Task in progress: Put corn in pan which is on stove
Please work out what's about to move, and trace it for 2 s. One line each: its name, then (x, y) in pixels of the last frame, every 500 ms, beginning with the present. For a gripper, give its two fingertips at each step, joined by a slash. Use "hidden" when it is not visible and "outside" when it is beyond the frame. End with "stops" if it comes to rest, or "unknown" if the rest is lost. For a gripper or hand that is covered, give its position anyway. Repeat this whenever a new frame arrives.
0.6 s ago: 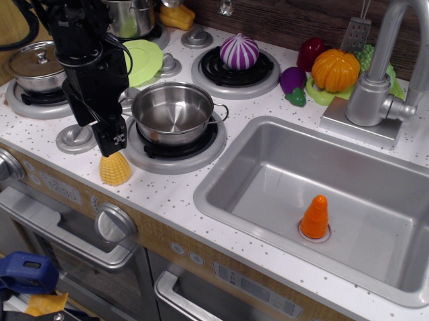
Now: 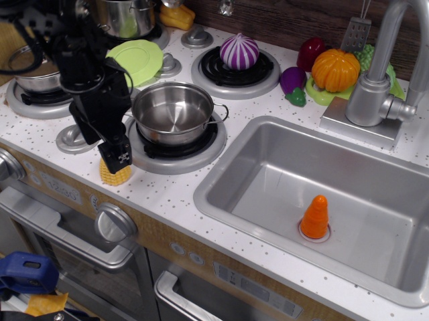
yellow toy corn: (115, 167) (114, 168) (113, 169) (119, 109) (154, 92)
black gripper: (120, 169)/(101, 148) (123, 180)/(106, 161) (123, 183)/(110, 167) (134, 126)/(118, 110) (166, 110)/(151, 94)

